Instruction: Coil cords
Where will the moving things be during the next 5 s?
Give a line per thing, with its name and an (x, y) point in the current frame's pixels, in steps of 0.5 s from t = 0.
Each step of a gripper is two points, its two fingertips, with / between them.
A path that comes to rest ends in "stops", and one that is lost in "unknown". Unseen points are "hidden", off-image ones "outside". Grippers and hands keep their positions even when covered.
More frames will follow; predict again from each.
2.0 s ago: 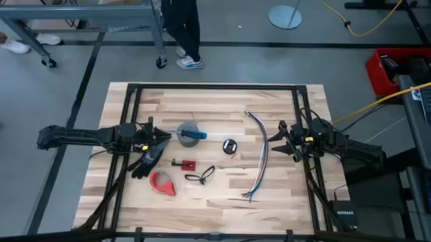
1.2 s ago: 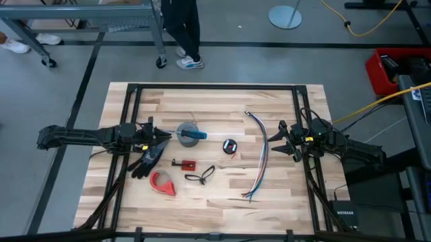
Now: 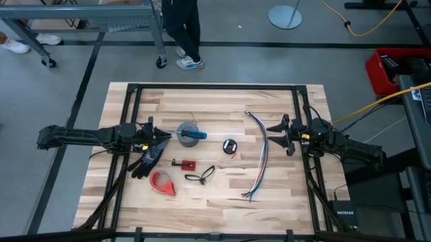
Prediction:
robot's left gripper: (172, 135)/(172, 137) (172, 135)/(172, 137) (172, 130)/(172, 132) (162, 119)/(162, 121) (166, 121)/(166, 123) (166, 122)/(166, 124) (171, 131)/(171, 132) stops
robot's right gripper: (267, 137)/(266, 130) (272, 127)/(271, 119) (272, 122)/(272, 116) (259, 118)/(259, 114) (232, 141)/(234, 137) (239, 142)/(242, 136) (239, 145)/(242, 140) (233, 148)/(236, 143) (232, 146)/(232, 146) stops

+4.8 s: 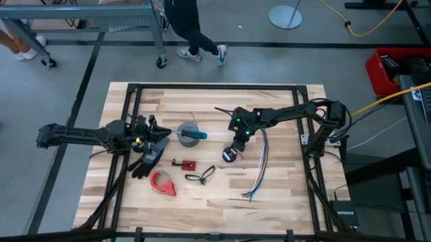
black spool of red wire: (230, 155) (228, 156) (227, 157) (223, 156) (209, 148) (196, 131) (192, 119) stops
robot's left gripper: (171, 131)/(171, 133) (172, 131)/(171, 133) (172, 132)/(171, 133) (172, 132)/(171, 133) (171, 131)/(171, 132) (169, 128)/(168, 129) (173, 127)/(173, 129) (182, 112)/(184, 119) (184, 114)/(185, 118) (187, 117)/(188, 121) (187, 119)/(187, 119)
robot's right gripper: (232, 148)/(233, 147) (232, 152)/(234, 148) (232, 158)/(234, 155) (228, 156)/(228, 156) (217, 150)/(217, 150) (199, 130)/(199, 129) (197, 121)/(197, 120) stops

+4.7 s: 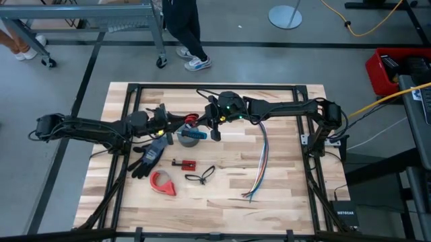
black spool of red wire: (192, 120) (192, 119) (191, 117) (190, 118) (188, 118) (188, 118) (188, 118) (188, 119) (188, 117) (186, 113) (185, 109)
robot's left gripper: (187, 118)/(188, 121) (187, 119)/(187, 119) (187, 119)/(187, 119) (186, 120)/(186, 120) (184, 119)/(184, 119) (184, 119)/(184, 119) (184, 119)/(184, 119) (184, 119)/(184, 119) (183, 118)/(183, 118) (181, 110)/(181, 110) (182, 112)/(182, 112)
robot's right gripper: (197, 123)/(197, 122) (196, 123)/(196, 121) (196, 124)/(197, 116) (199, 118)/(201, 108) (204, 124)/(205, 115) (202, 127)/(203, 119) (202, 125)/(203, 121) (200, 121)/(200, 121) (198, 120)/(198, 120) (193, 128)/(193, 128) (189, 121)/(189, 120)

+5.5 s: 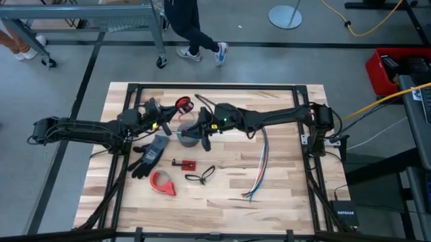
black spool of red wire: (184, 105) (184, 105) (181, 109) (181, 116) (181, 117) (179, 111) (178, 106) (181, 114) (181, 121) (179, 116) (176, 108)
robot's left gripper: (180, 106)/(180, 106) (179, 107)/(179, 107) (177, 110)/(177, 110) (176, 118)/(176, 118) (176, 119)/(176, 119) (174, 113)/(174, 113) (173, 107)/(173, 107) (176, 117)/(176, 117) (176, 125)/(176, 125) (173, 121)/(173, 121) (170, 112)/(170, 112)
robot's right gripper: (186, 133)/(186, 133) (198, 128)/(198, 128) (206, 113)/(206, 113) (207, 97)/(207, 96) (197, 92)/(197, 92) (192, 124)/(192, 124) (205, 132)/(205, 132) (224, 105)/(224, 104) (207, 91)/(207, 91) (198, 98)/(198, 98) (198, 123)/(198, 123)

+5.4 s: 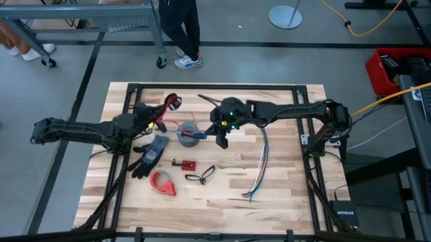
black spool of red wire: (173, 101) (176, 105) (178, 109) (176, 111) (172, 111) (162, 102) (157, 97) (157, 93) (160, 91) (167, 96) (171, 100)
robot's left gripper: (168, 104)/(168, 104) (167, 102)/(167, 102) (173, 110)/(173, 110) (174, 119)/(174, 119) (167, 115)/(167, 115) (156, 104)/(156, 104) (151, 100)/(151, 100) (152, 95)/(152, 95) (155, 95)/(155, 95) (162, 99)/(162, 99) (169, 105)/(169, 105)
robot's right gripper: (207, 134)/(207, 134) (228, 127)/(228, 126) (237, 105)/(237, 104) (221, 90)/(222, 89) (201, 91)/(201, 91) (198, 111)/(198, 111) (203, 133)/(203, 132) (225, 119)/(225, 119) (225, 117)/(228, 112) (212, 111)/(217, 103) (194, 116)/(196, 109)

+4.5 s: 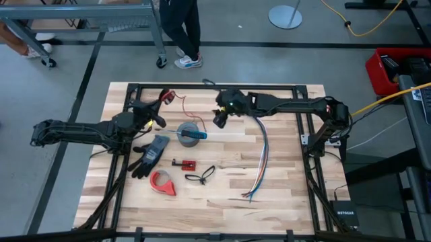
black spool of red wire: (167, 96) (171, 100) (175, 103) (176, 105) (177, 106) (177, 105) (175, 102) (176, 105) (177, 112) (171, 106) (166, 100)
robot's left gripper: (162, 99)/(162, 99) (169, 105)/(169, 105) (171, 107)/(171, 107) (172, 107)/(172, 107) (173, 108)/(173, 108) (173, 108)/(173, 108) (171, 105)/(171, 105) (169, 103)/(169, 103) (172, 114)/(172, 114) (165, 110)/(165, 110) (160, 100)/(160, 100)
robot's right gripper: (212, 111)/(217, 103) (194, 116)/(196, 109) (188, 116)/(190, 108) (188, 113)/(191, 105) (188, 112)/(191, 104) (189, 109)/(189, 108) (184, 122)/(185, 122) (197, 125)/(197, 125) (200, 105)/(200, 105) (189, 111)/(189, 111) (190, 134)/(190, 134)

